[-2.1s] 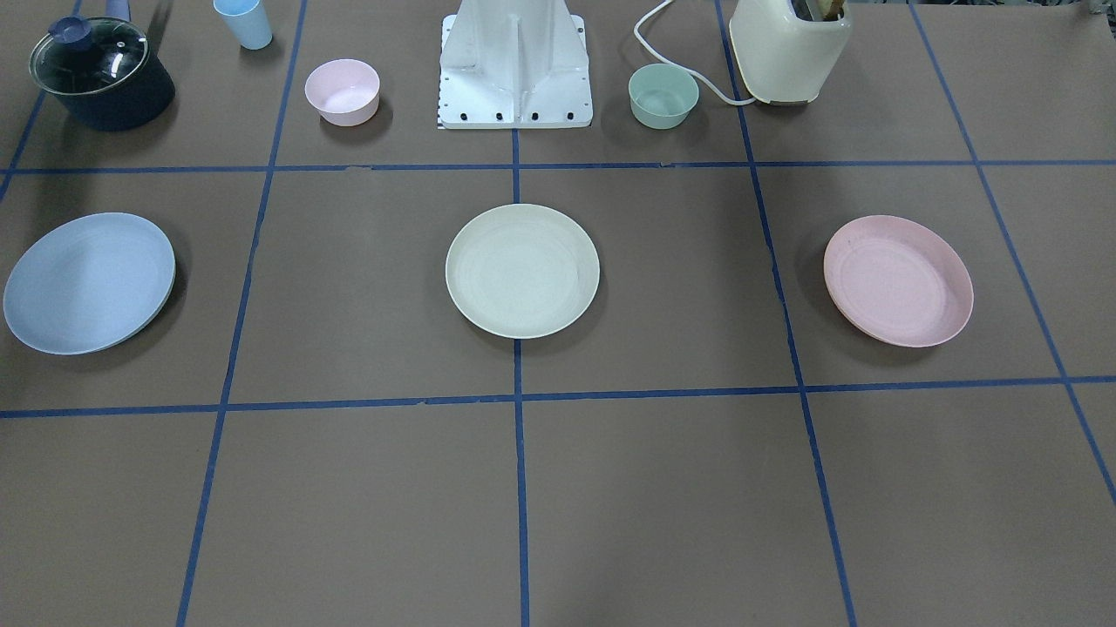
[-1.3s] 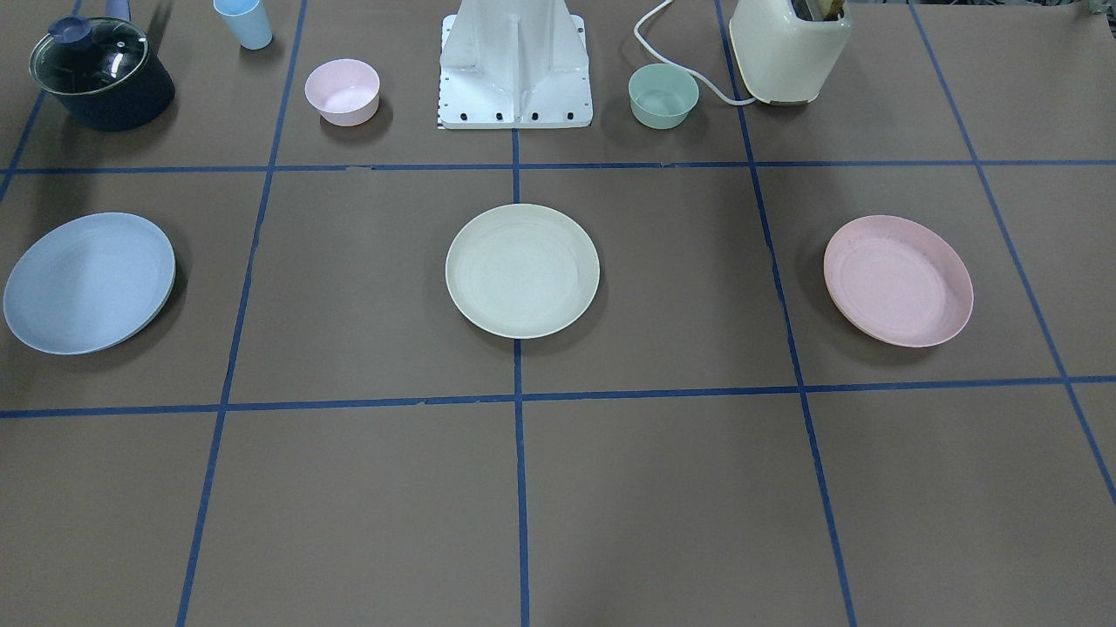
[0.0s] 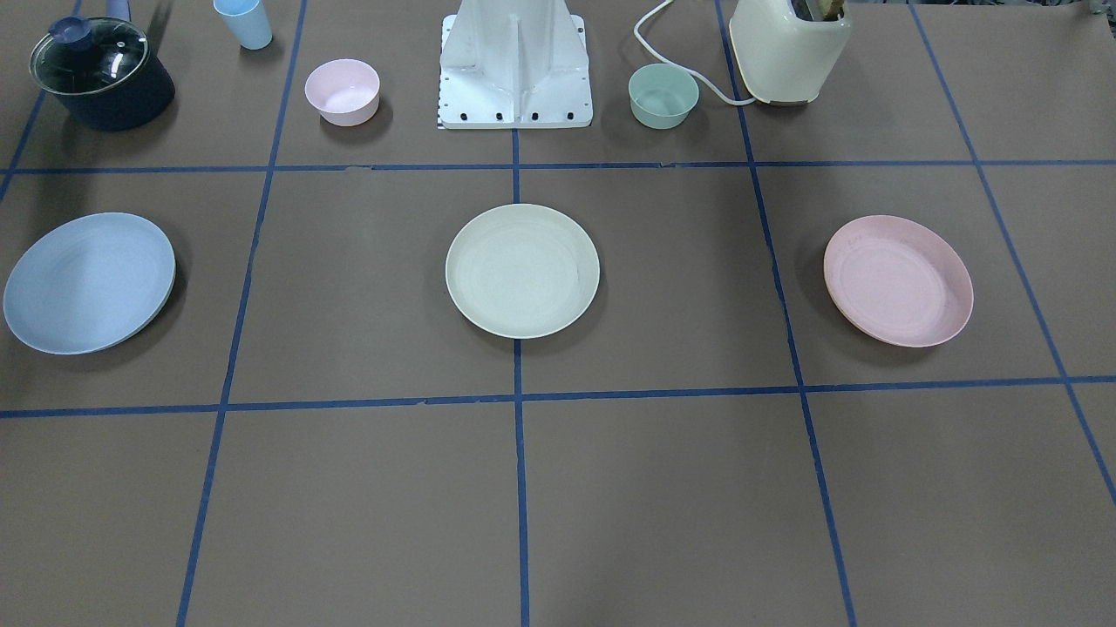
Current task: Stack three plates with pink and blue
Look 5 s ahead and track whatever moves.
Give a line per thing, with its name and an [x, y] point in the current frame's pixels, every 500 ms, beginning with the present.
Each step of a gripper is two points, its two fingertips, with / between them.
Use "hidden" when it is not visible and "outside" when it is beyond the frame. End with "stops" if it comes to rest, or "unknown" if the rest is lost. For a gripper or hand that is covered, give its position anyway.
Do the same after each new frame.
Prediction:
pink plate: [898, 280] [898, 280] [898, 280] [898, 280] [898, 280] [898, 280] [884, 280] [869, 280] [854, 280] [752, 280] [639, 279]
robot's left gripper: outside outside outside [1111, 246]/[1045, 225] [1023, 266]/[966, 250] [1006, 293]/[954, 278] [978, 295]/[934, 282] [955, 293]/[940, 289] [924, 281]/[922, 280] [873, 286]/[871, 285] [722, 275]/[720, 275]

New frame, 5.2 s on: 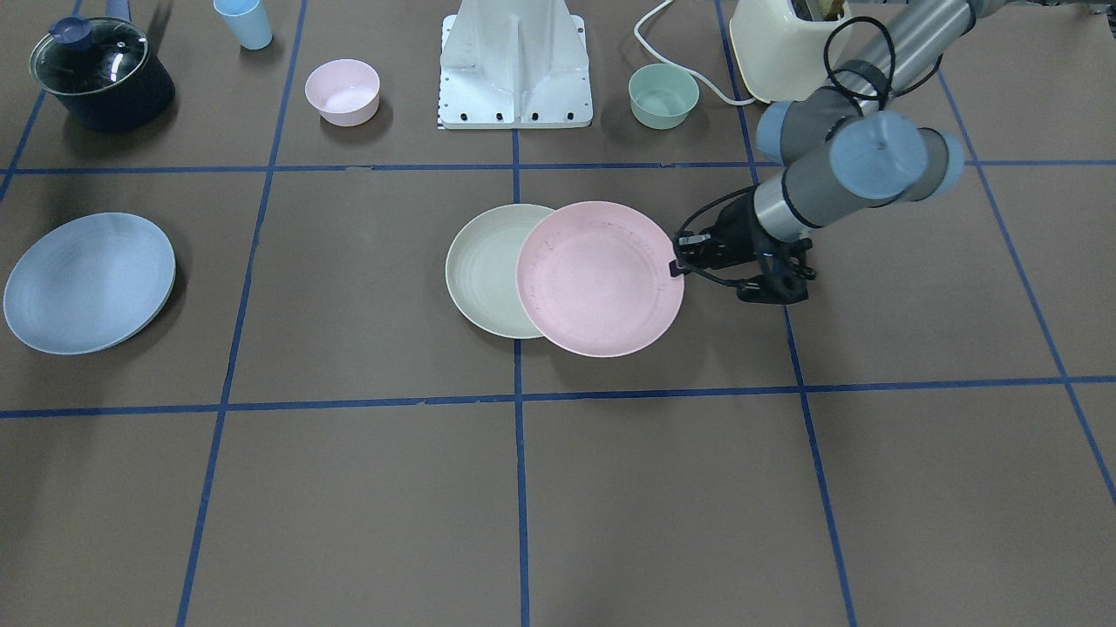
pink plate: [600, 279] [542, 257] [532, 258] [527, 262] stops
blue plate: [89, 282] [89, 282] [89, 282] [89, 282] [89, 282] [89, 282] [89, 282] [89, 282] [134, 294] [202, 309] [388, 280]
robot's left gripper: [677, 270]/[674, 270] [614, 251]/[611, 251] [599, 244]/[597, 244] [618, 238]/[586, 235] [675, 227]/[622, 216] [698, 232]/[644, 218] [702, 233]/[648, 220] [702, 233]/[648, 219] [701, 231]/[647, 218] [708, 228]/[654, 214] [744, 235]/[690, 219]
robot's right gripper: outside outside outside outside [0, 275]/outside [33, 288]/outside [42, 292]/outside [47, 295]/[5, 306] [36, 301]/[30, 303] [121, 298]/[118, 298] [338, 251]/[336, 251]

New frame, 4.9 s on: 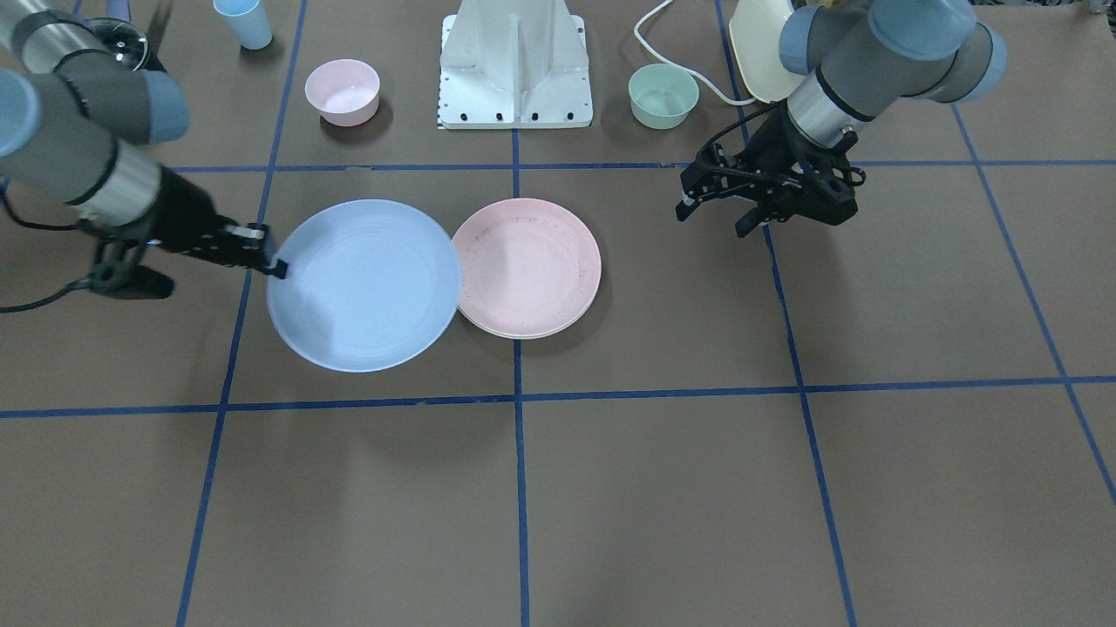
blue plate: [364, 286] [474, 259] [519, 251] [520, 254] [521, 263] stops
robot's left gripper: [736, 232]/[681, 217] [756, 240]/[701, 223] [756, 239]/[702, 223] [756, 238]/[701, 223] [770, 241]/[715, 225] [871, 255]/[812, 236] [1036, 281]/[968, 258] outside/[1105, 269] outside stops
robot's right gripper: [289, 264]/[286, 264] [434, 228]/[431, 228] [446, 225]/[444, 225] [451, 227]/[441, 227] [415, 252]/[372, 245] [242, 288]/[183, 284] [32, 294]/outside outside outside outside outside

